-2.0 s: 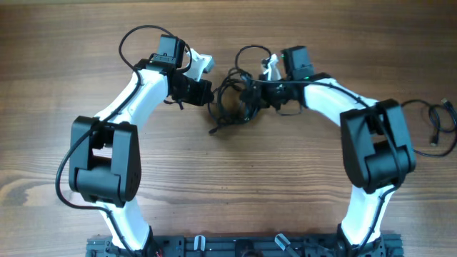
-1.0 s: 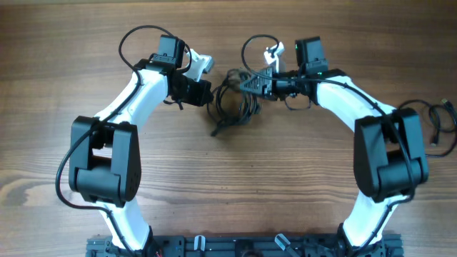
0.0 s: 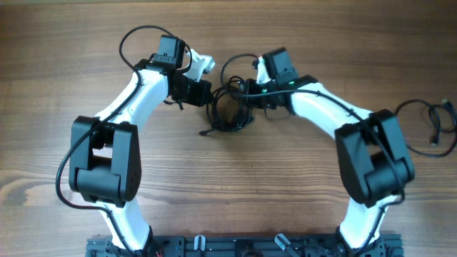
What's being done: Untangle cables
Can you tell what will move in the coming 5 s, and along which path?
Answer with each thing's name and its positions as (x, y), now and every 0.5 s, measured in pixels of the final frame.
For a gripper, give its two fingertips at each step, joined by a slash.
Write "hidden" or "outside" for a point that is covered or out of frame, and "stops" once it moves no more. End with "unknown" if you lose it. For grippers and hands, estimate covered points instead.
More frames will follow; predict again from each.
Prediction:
robot's right gripper: (241, 97)/(241, 97) (247, 76)/(255, 78) (258, 84)/(265, 86) (248, 94)/(256, 95) (246, 89)/(254, 90) (237, 85)/(247, 86) (226, 81)/(237, 77) (228, 80)/(234, 78) (260, 80)/(260, 80) (260, 80)/(260, 80) (259, 92)/(259, 92)

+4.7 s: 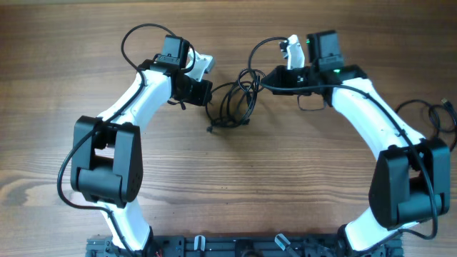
tangled black cable bundle: (234, 101) (228, 106) (234, 110) (238, 112) (235, 113) (229, 119) (230, 124) (219, 124) (220, 110) stops
robot's left gripper: (209, 97)/(209, 97) (194, 96)/(194, 96) (184, 95)/(184, 95) (182, 95)/(182, 95) (168, 93)/(168, 93) (166, 93)/(166, 93) (170, 92)/(170, 92) (180, 94)/(195, 90) (192, 94)/(212, 92) (194, 93)/(216, 93) (169, 93)/(193, 82)
robot's right gripper: (263, 82)/(263, 82) (260, 98)/(260, 98) (283, 112)/(283, 112) (292, 117)/(293, 117) (287, 118)/(288, 118) (272, 124)/(272, 124) (276, 131)/(276, 131) (258, 127)/(258, 127) (250, 96)/(251, 96) (255, 103)/(262, 105) (233, 108)/(250, 110)

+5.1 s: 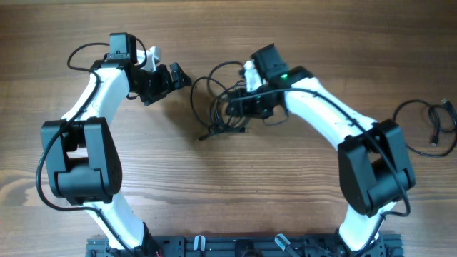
tangled black cable bundle: (220, 109) (220, 111) (220, 115) (220, 117) (222, 117) (232, 131) (237, 146) (241, 129) (245, 109) (239, 113) (230, 124)
robot's left gripper: (167, 94)/(191, 81) (169, 93)/(188, 82) (170, 93)/(187, 83) (170, 93)/(188, 83) (170, 93)/(187, 83) (170, 93)/(188, 83) (170, 93)/(188, 83) (169, 93)/(186, 84) (173, 91)/(183, 86) (185, 90)/(191, 87) (185, 90)/(191, 88)
robot's right gripper: (226, 113)/(241, 113) (212, 127)/(219, 126) (209, 132)/(218, 131) (211, 139)/(215, 139) (236, 96)/(236, 96) (246, 134)/(246, 134) (236, 148)/(237, 148) (219, 137)/(219, 137) (246, 100)/(249, 102) (216, 124)/(220, 125) (211, 129)/(219, 131)

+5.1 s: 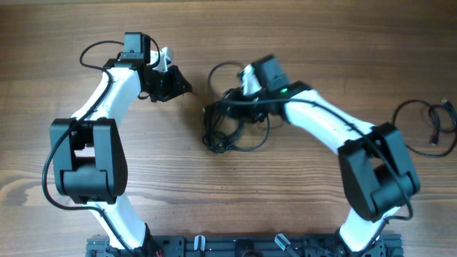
tangled black cable bundle: (228, 126) (228, 126) (228, 126) (228, 126) (228, 126) (228, 126) (230, 122) stops
robot's left gripper: (185, 90)/(191, 88) (205, 95)/(209, 95) (201, 104)/(204, 104) (206, 109)/(208, 109) stops
robot's right gripper: (219, 112)/(228, 115) (226, 94)/(235, 97) (224, 86)/(232, 90) (226, 93)/(232, 96) (220, 97)/(226, 101) (220, 90)/(226, 95) (223, 95)/(223, 95) (223, 85)/(224, 85) (226, 115)/(226, 115) (227, 105)/(235, 106) (223, 88)/(231, 91)

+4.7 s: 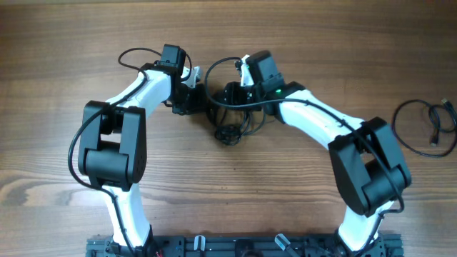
tangled black cable bundle: (231, 121) (231, 121) (232, 118) (230, 121) (228, 126) (226, 130) (230, 134) stops
robot's left gripper: (207, 109)/(209, 109) (207, 109)/(209, 109) (207, 109)/(209, 109) (207, 109)/(209, 109) (207, 109)/(209, 109) (191, 102)/(193, 102) (186, 96)/(202, 95) (201, 102)/(213, 109) (208, 107)/(219, 113) (210, 108)/(221, 115) (218, 106)/(222, 108)
robot's right gripper: (219, 98)/(229, 99) (223, 90)/(231, 93) (225, 89)/(225, 89) (226, 86)/(226, 86) (218, 110)/(218, 110) (224, 124)/(224, 124) stops

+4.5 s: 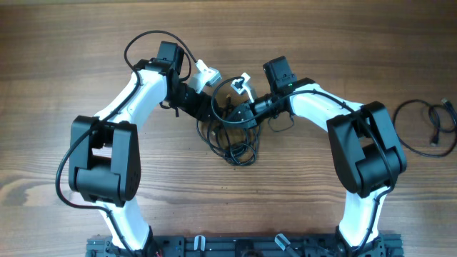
tangled black cable bundle: (230, 134) (230, 136) (230, 138) (227, 134) (224, 129) (221, 125) (221, 121) stops
robot's left gripper: (210, 108)/(221, 115) (218, 106)/(222, 108) (207, 100)/(213, 101) (198, 103)/(213, 104) (204, 102)/(217, 104) (208, 101)/(216, 102) (200, 100)/(210, 100) (173, 99)/(190, 94) (195, 105)/(196, 105) (204, 112)/(206, 111) (208, 119)/(210, 118)
robot's right gripper: (225, 123)/(225, 123) (225, 122)/(225, 122) (223, 128)/(224, 128) (224, 120)/(224, 120) (217, 113)/(217, 113) (216, 103)/(216, 103) (217, 100)/(217, 100) (218, 102)/(227, 102) (217, 95)/(227, 97) stops

